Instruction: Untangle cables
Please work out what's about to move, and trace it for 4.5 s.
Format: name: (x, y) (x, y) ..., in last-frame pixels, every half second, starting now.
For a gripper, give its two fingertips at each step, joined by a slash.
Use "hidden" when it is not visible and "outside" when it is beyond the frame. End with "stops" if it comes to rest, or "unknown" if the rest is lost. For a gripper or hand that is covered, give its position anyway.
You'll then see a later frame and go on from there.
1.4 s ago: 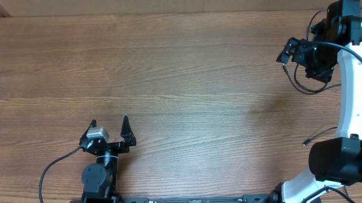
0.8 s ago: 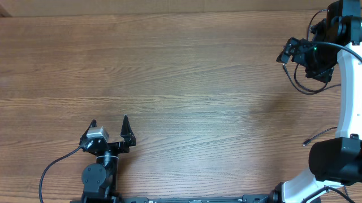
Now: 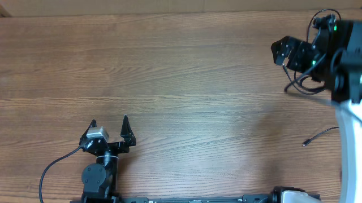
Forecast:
robot's right gripper: (274, 48)/(303, 57) (272, 73)/(302, 75) (265, 98)/(293, 96) (260, 107)/(287, 105) (257, 112)/(283, 111) (258, 115)/(286, 111) stops

